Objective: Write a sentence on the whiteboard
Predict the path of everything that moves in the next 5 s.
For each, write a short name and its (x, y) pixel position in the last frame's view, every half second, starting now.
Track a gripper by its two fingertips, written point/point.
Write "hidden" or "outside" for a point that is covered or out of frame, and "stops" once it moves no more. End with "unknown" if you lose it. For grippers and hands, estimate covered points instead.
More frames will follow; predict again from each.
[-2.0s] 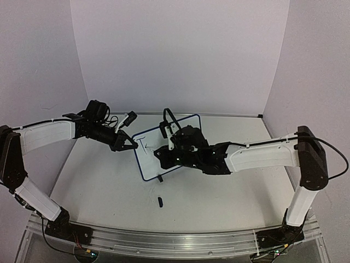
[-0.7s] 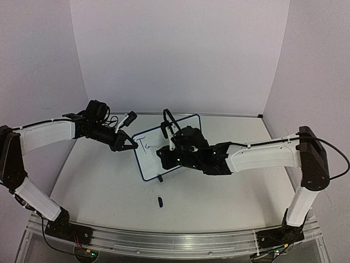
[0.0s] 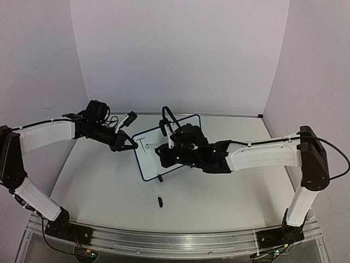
white marker pen: (154, 150) (156, 149) (158, 148) (160, 147) (159, 150) (159, 152) (160, 151) (157, 144) (156, 142) (157, 144) (160, 149)
right gripper: (155, 151)/(155, 149) (157, 150)/(157, 148) (159, 149)/(159, 147) (160, 149)/(161, 147) (160, 152)/(160, 150) (160, 154)/(160, 152) (160, 153)/(161, 151) (158, 146)/(158, 144) (157, 144)/(157, 141) (158, 146)/(158, 143) (160, 151)/(161, 149)

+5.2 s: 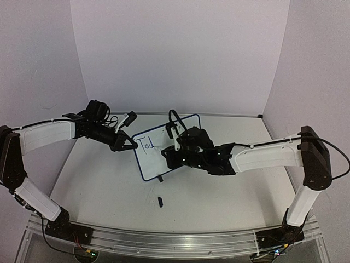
white marker pen: (161, 151) (165, 145) (167, 148) (168, 148) (167, 145) (166, 144) (164, 146) (165, 146) stops
right gripper: (161, 153)/(162, 151) (166, 147)/(166, 145) (168, 150)/(168, 147) (169, 150)/(170, 147) (169, 147)/(169, 145) (167, 146)/(167, 143) (165, 148)/(165, 146) (167, 148)/(167, 146) stops

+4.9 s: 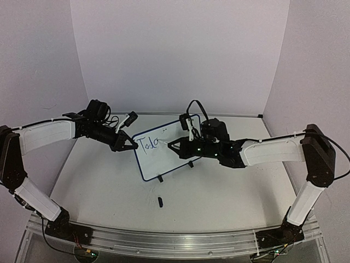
white marker pen: (166, 144) (168, 147) (169, 146) (169, 142) (168, 142) (169, 142) (172, 142) (172, 142) (171, 142) (171, 147) (170, 152)
right gripper: (167, 146)/(168, 144) (169, 149)/(170, 146) (170, 148)/(171, 145) (170, 144)/(171, 141) (169, 145)/(170, 142) (170, 144)/(171, 142) (173, 144)/(173, 141) (173, 144)/(173, 141) (172, 144)/(173, 141) (172, 149)/(172, 146) (171, 154)/(172, 152)

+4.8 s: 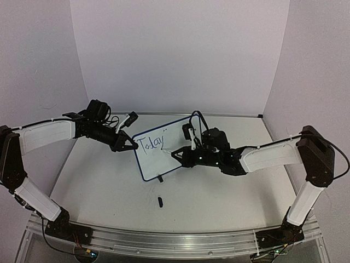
white marker pen: (170, 153) (171, 150) (173, 147) (180, 139) (180, 135) (177, 134) (175, 135) (177, 137) (179, 139) stops
right gripper: (171, 155)/(172, 153) (172, 152)/(173, 150) (173, 148)/(174, 146) (181, 141)/(182, 139) (181, 137)/(182, 134) (178, 137)/(178, 134) (176, 137)/(177, 135) (178, 139)/(178, 136) (179, 140)/(180, 138) stops

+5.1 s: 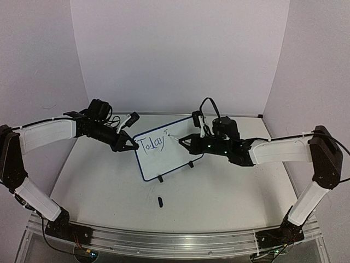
white marker pen: (178, 140) (177, 143) (179, 145) (180, 147) (180, 148) (185, 137) (189, 132) (187, 132) (187, 136) (189, 142) (189, 143)
right gripper: (178, 142)/(179, 140) (178, 145)/(178, 142) (180, 146)/(181, 144) (181, 149)/(181, 147) (180, 150)/(181, 147) (186, 139)/(187, 137) (191, 134)/(191, 131) (188, 133)/(189, 131) (188, 138)/(189, 135) (189, 144)/(190, 142) (190, 145)/(190, 142)

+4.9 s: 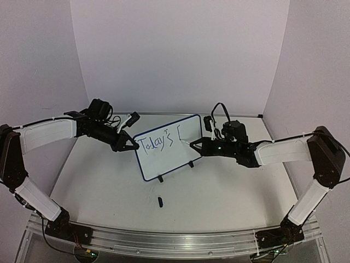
white marker pen: (189, 144) (188, 140) (187, 137) (186, 136) (189, 135) (191, 135) (190, 136) (190, 138) (191, 140) (191, 140) (192, 136)
right gripper: (190, 145)/(190, 143) (189, 142)/(189, 140) (188, 139)/(188, 136) (187, 138)/(188, 136) (189, 137)/(190, 135) (191, 137)/(192, 135) (191, 139)/(191, 136) (191, 140)/(191, 137) (191, 143)/(192, 140) (192, 142)/(192, 140) (192, 138)/(193, 135)

